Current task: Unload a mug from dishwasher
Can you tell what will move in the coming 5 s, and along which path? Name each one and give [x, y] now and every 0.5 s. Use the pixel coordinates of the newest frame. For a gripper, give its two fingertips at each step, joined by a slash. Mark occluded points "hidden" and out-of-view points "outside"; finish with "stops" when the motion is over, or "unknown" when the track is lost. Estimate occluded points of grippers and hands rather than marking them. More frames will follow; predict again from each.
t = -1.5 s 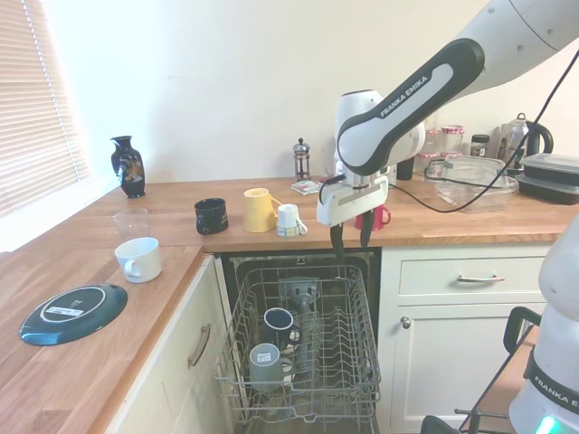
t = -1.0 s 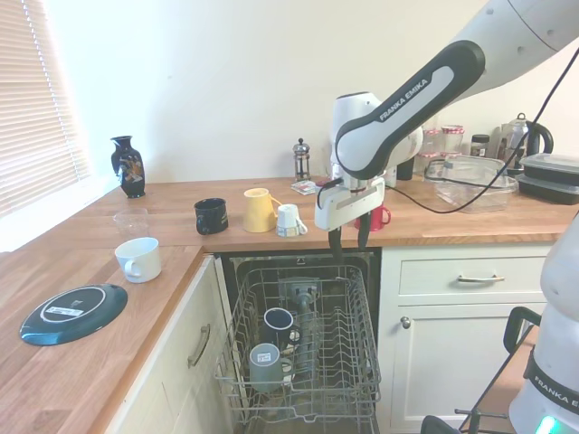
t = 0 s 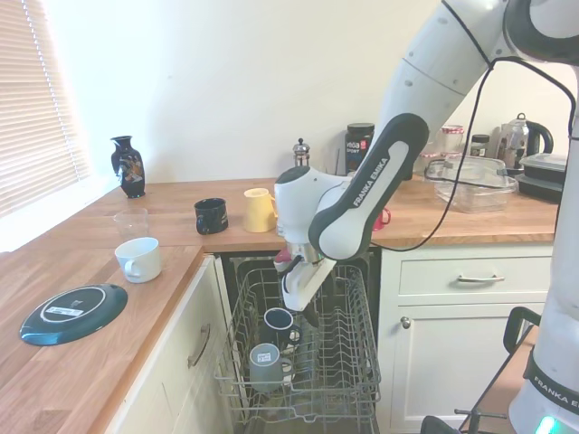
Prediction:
robot gripper: [316, 328]/[328, 307] [308, 343]/[319, 321] [300, 358]/[310, 335] [296, 373]/[304, 349] [295, 378]/[301, 353] [290, 376]/[295, 351] [284, 386]/[290, 361] [284, 389]/[290, 365] [285, 388]/[290, 369] [285, 382]/[289, 373] [285, 380]/[288, 374]

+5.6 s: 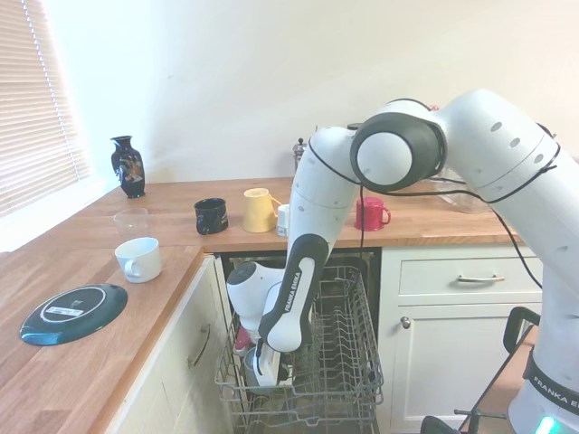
gray-blue mug: [264, 371] [261, 363] [259, 355] [263, 328] [274, 293] [287, 262] [299, 243] [311, 230] [321, 220] [325, 223] [326, 220]
robot gripper: [285, 378]/[288, 373] [283, 370]/[286, 364] [281, 362]/[284, 356] [285, 336]/[288, 331] [295, 303]/[298, 298] [306, 275]/[309, 271] [317, 258]/[320, 254] [327, 245]/[330, 241] [336, 235]/[340, 232] stops

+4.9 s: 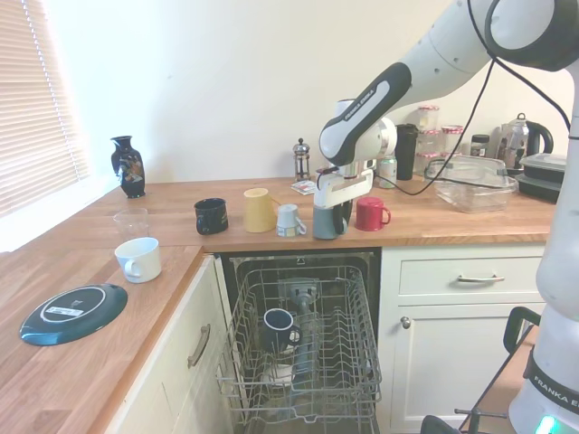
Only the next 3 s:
robot gripper: [341, 234]/[345, 231] [336, 233]/[339, 231] [335, 233]/[340, 229] [335, 232]/[341, 228] [334, 230]/[343, 225] [331, 225]/[347, 219] [329, 222]/[349, 215]

